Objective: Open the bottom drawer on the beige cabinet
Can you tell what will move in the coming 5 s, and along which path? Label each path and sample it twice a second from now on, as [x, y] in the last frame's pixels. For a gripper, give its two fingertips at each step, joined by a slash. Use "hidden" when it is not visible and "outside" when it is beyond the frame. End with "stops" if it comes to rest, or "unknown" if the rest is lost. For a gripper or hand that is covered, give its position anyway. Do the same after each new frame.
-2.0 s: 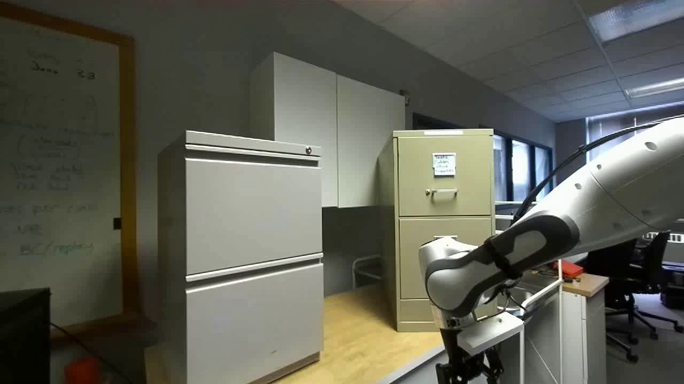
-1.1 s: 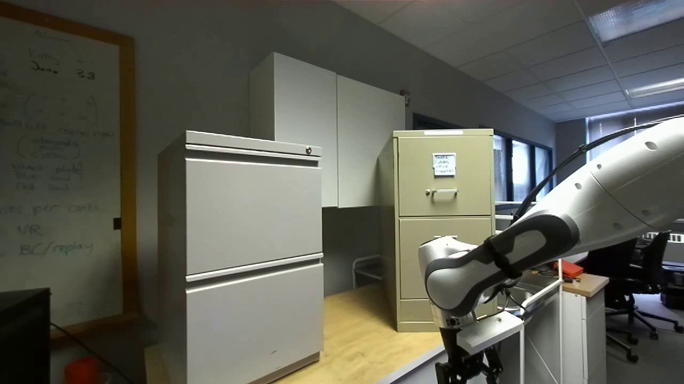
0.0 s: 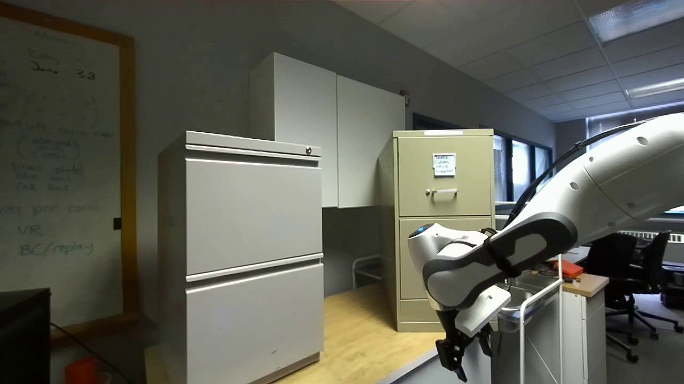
gripper: [488, 354]/[465, 377] [481, 323]/[462, 347] [475, 309]/[457, 332] [472, 282]/[454, 302] [452, 264]/[436, 284] [440, 263]/[428, 283] [447, 268]/[438, 288] [447, 267]/[439, 287] [439, 274]/[432, 294] [441, 276]/[433, 294] [443, 279]/[435, 296]

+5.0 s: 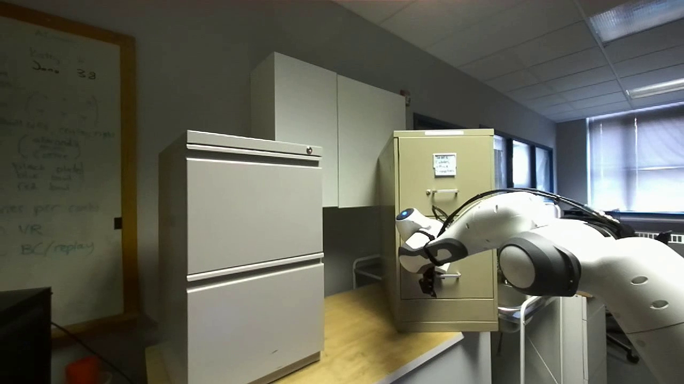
beige cabinet drawer: [446, 258] [446, 258] [446, 258] [446, 258] [446, 258] [447, 259] [449, 262] [455, 267] [463, 273] [471, 280] [481, 289]
gripper: [443, 279]/[435, 296] [443, 278]/[440, 286] [442, 279]/[441, 282] [442, 279]/[441, 282] [442, 279]/[441, 282] [443, 279]/[443, 283] [447, 281]/[448, 285] [457, 288]/[459, 292] [466, 294]/[468, 299] [477, 304]/[480, 309] [490, 315]/[493, 321]

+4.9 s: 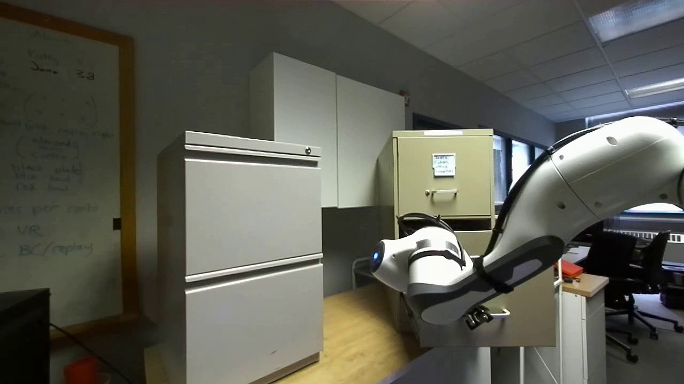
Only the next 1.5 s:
beige cabinet drawer: [479, 287] [488, 295] stops
gripper: [487, 312]/[490, 318] [497, 324]/[507, 343] [499, 326]/[515, 361] [497, 325]/[511, 362]

